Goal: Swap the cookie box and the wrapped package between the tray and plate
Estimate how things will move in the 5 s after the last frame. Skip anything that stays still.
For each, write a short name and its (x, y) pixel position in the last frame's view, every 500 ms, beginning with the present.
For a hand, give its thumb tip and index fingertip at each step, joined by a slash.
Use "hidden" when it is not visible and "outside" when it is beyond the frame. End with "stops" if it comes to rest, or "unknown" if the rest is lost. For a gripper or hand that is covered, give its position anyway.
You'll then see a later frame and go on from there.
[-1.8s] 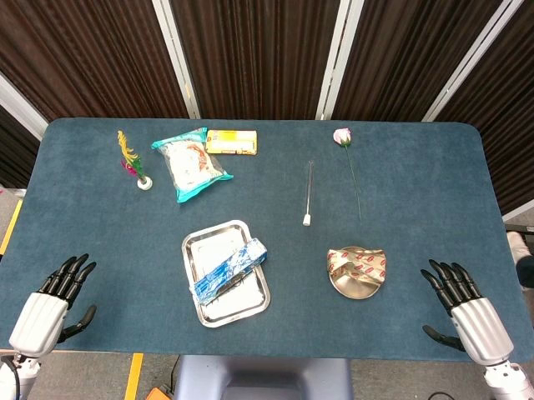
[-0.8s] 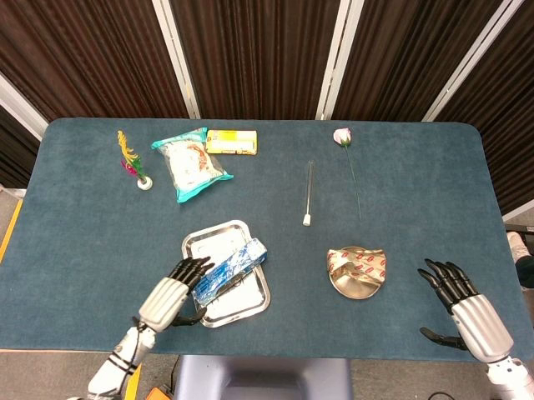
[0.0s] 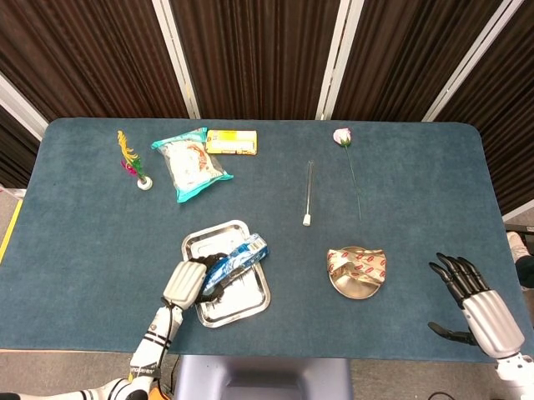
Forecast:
blue cookie box: (233, 266) (267, 237) (296, 219) (304, 232) stops
gold and red wrapped package: (356, 265) (356, 265) (356, 265) (356, 265) (356, 265) (356, 265) (354, 266) (335, 286) (315, 307) stops
left robot hand: (221, 290)/(227, 257) (251, 260)/(261, 228) (279, 238)/(291, 207) (299, 238)/(305, 202) (258, 250)/(275, 211) (170, 267)/(178, 225) (135, 273)/(139, 230) (112, 277)/(111, 232) (92, 279)/(86, 234) (92, 277)/(86, 233) (86, 274)/(80, 230)
right robot hand: (429, 323)/(430, 263) (431, 317)/(434, 256) (434, 308)/(436, 248) (431, 309)/(433, 248) (411, 312)/(407, 252) (372, 294)/(367, 249) (361, 286)/(356, 252) (345, 301)/(338, 273) (325, 326)/(305, 279) (329, 279)/(319, 222) (305, 258)/(297, 211)

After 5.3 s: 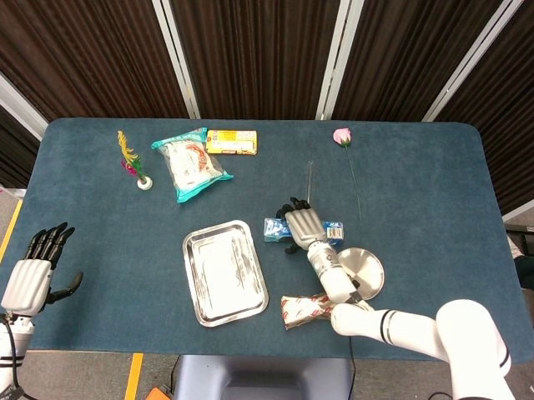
blue cookie box: (304, 232) (304, 233) (338, 230) (370, 266) (365, 269) stops
gold and red wrapped package: (312, 309) (312, 309) (312, 309) (312, 309) (312, 309) (312, 309) (312, 309) (312, 309) (315, 307) (285, 294) (230, 274)
left robot hand: (82, 273)/(74, 228) (81, 273)/(74, 228) (93, 282)/(90, 237) (114, 296)/(118, 252) (128, 307)/(137, 263) (181, 322)/(199, 279) (259, 339)/(285, 297) (297, 336)/(322, 297) (307, 322)/(322, 292) (278, 304)/(288, 275) (226, 286)/(237, 247)
right robot hand: (285, 251)/(277, 213) (282, 242)/(277, 213) (312, 242)/(305, 212) (345, 276)/(340, 245) (355, 286)/(342, 230) (406, 292)/(405, 231) (443, 303)/(455, 241) (450, 300)/(461, 237) (452, 298)/(464, 234) (445, 302)/(454, 239) (434, 309)/(438, 246)

